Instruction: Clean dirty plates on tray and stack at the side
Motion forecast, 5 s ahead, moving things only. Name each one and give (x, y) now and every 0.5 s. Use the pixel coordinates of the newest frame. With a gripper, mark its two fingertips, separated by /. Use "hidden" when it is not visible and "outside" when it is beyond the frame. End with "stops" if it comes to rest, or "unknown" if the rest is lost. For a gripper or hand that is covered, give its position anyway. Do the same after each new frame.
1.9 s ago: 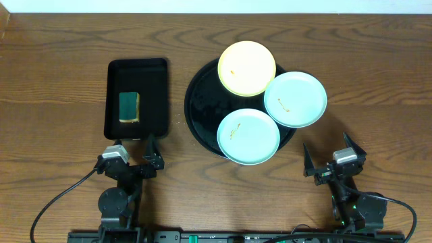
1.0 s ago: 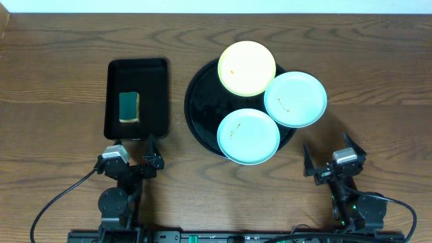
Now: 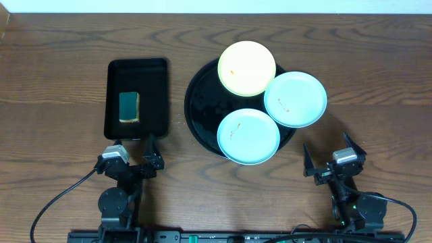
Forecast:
robot's left gripper: (122, 140)/(153, 136) (122, 140)/(153, 136) (122, 140)/(153, 136) (121, 140)/(152, 136) (121, 140)/(152, 136) (121, 140)/(152, 136) (121, 139)/(152, 135) (92, 121)/(134, 114) (109, 109)/(149, 102) stops
robot's right gripper: (304, 144)/(341, 134) (304, 144)/(341, 134) (313, 137)/(353, 128) (303, 99)/(332, 97) (262, 134)/(288, 135) (252, 147)/(284, 149) (256, 144)/(283, 146) (265, 139)/(290, 142) (269, 149)/(280, 152) (268, 149)/(275, 152) (271, 149)/(271, 149)

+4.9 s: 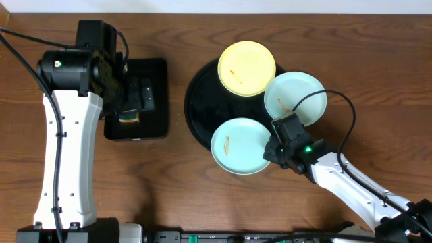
green and yellow sponge: (129, 107) (129, 107) (129, 107) (129, 107) (130, 107) (133, 107) (135, 106) (137, 106) (137, 105) (136, 105) (135, 98)
light blue plate: (242, 146) (250, 119) (252, 111) (252, 113) stops
robot's left gripper: (111, 108)/(150, 101) (111, 107)/(150, 100) (103, 112)/(137, 103) (115, 106)/(140, 101) (127, 112)/(144, 110) (134, 111)/(141, 111) (128, 104)/(147, 102) (132, 104)/(144, 103) (135, 95)/(139, 95) (130, 107)/(147, 104) (129, 90)/(130, 90)
robot's right gripper: (272, 151)/(272, 151) (277, 105)/(277, 105) (283, 106)/(283, 106) (281, 108)/(281, 108) stops

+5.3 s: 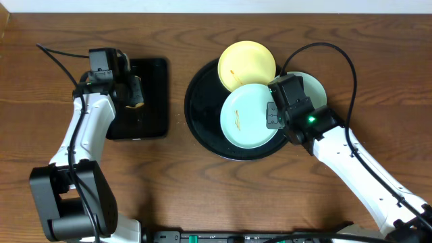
green and yellow sponge: (133, 92) (135, 61) (132, 61) (129, 66) (128, 65) (128, 64) (128, 64) (131, 71) (144, 75) (176, 78) (222, 112)
robot's left gripper: (132, 92)/(134, 92) (135, 57)/(138, 57) (130, 61)/(133, 61) (126, 68)/(129, 68) (124, 66)/(129, 65) (141, 64)/(142, 64) (125, 65)/(127, 65) (124, 66)/(127, 66) (127, 73)/(129, 73) (163, 68)/(165, 68) (223, 108)/(224, 109)
robot's right gripper: (280, 109)/(280, 109) (279, 110)/(279, 110) (279, 110)/(279, 110) (280, 110)/(280, 110) (280, 110)/(280, 110) (280, 112)/(280, 112) (282, 112)/(282, 112) (282, 112)/(282, 112) (282, 112)/(282, 112) (281, 115)/(281, 115) (280, 124)/(280, 124)

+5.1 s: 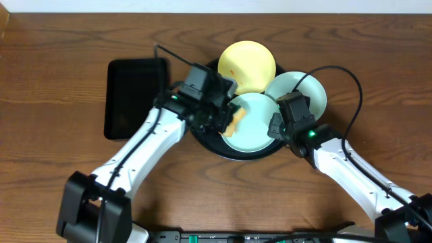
green and yellow sponge: (232, 120) (248, 136) (245, 129) (248, 131) (248, 132) (248, 132) (245, 131) (242, 128) (241, 127) stops
robot's left gripper: (231, 116)/(232, 117) (248, 133)/(249, 133) (245, 126)/(246, 127) (248, 129)/(250, 130) (248, 130)/(249, 130) (247, 130)/(248, 131) (245, 131)/(246, 131) (239, 127)/(240, 128) (235, 124)/(237, 125) stops
robot's right gripper: (279, 123)/(279, 123) (279, 123)/(279, 123) (279, 123)/(279, 123) (280, 124)/(280, 124) (276, 137)/(276, 137) (276, 137)/(276, 137) (276, 138)/(276, 138) (275, 138)/(275, 138) (274, 139)/(274, 139) (272, 128)/(279, 130) (274, 130)/(274, 130)

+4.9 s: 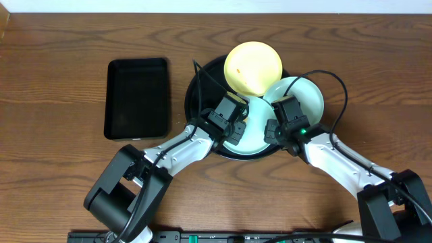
green and yellow sponge: (239, 126) (239, 126) (237, 125) (239, 122) (240, 119) (222, 109) (157, 105) (149, 114) (153, 110) stops
light blue plate: (248, 125) (248, 125) (248, 125) (248, 125) (248, 125) (249, 119) (254, 95) (244, 92) (283, 65) (334, 83) (362, 95)
robot's left gripper: (235, 123)/(237, 124) (236, 123)/(237, 124) (232, 120)/(233, 120) (235, 113)/(236, 114) (237, 108)/(239, 109) (239, 79)/(240, 80) (153, 108)/(155, 108) (146, 112)/(147, 111) (151, 108)/(152, 108) stops
robot's right gripper: (274, 131)/(274, 131) (274, 130)/(274, 130) (274, 130)/(274, 130) (274, 130)/(274, 130) (274, 130)/(274, 130) (274, 130)/(274, 130) (287, 89)/(287, 89) (270, 86)/(270, 86) (323, 64)/(323, 64) (394, 95)/(394, 95) (382, 103)/(396, 114)

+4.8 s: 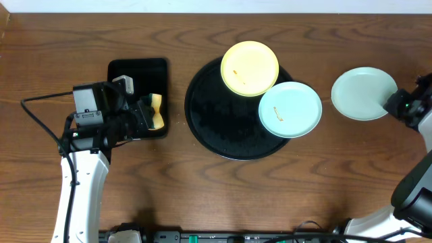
light blue plate: (290, 109) (290, 109) (290, 109) (290, 109) (290, 109) (279, 110) (268, 110) (263, 114) (266, 122) (269, 130) (269, 129)
robot's right gripper: (393, 103)/(394, 104) (370, 97)/(380, 103) (313, 109)/(332, 109) (315, 109)/(325, 109) (313, 107)/(319, 107) (313, 115)/(317, 115) (308, 115)/(308, 115) (283, 125)/(283, 125) (297, 136)/(297, 136) (295, 138)/(300, 139) (297, 134)/(301, 135)

